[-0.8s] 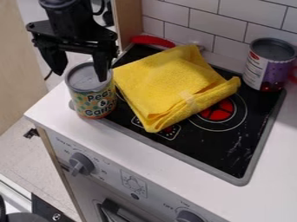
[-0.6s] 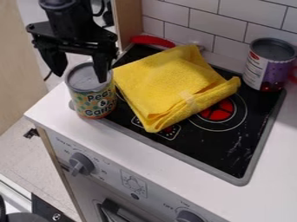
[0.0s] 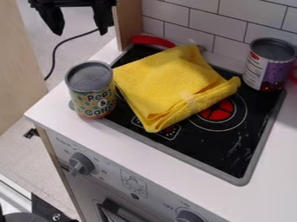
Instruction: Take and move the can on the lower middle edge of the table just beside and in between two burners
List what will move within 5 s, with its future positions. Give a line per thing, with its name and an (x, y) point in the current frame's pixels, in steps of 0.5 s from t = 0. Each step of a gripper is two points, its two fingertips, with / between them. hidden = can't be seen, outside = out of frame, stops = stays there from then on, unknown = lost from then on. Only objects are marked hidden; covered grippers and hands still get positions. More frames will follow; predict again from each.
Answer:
peas and carrots can: (91, 89) (91, 89) (91, 89) (91, 89) (91, 89) (91, 89) (91, 89) (93, 90) (101, 96) (109, 106) (117, 114)
black robot gripper: (59, 35)/(103, 35) (54, 35)/(95, 29) (48, 36)/(86, 29) (42, 38)/(77, 28) (44, 49)/(79, 38) (50, 63)/(85, 51) (58, 75)/(92, 61) (61, 84)/(91, 66) (71, 94)/(98, 75) (77, 105)/(106, 85) (84, 116)/(114, 93)

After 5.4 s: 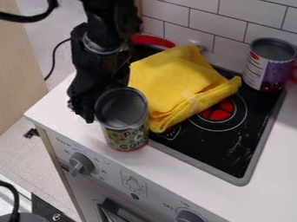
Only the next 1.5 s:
peas and carrots can: (123, 119) (130, 124) (130, 126) (129, 127)
black robot gripper: (90, 123)/(119, 98) (97, 127)/(127, 103) (96, 120)/(126, 94) (79, 97)/(113, 75)

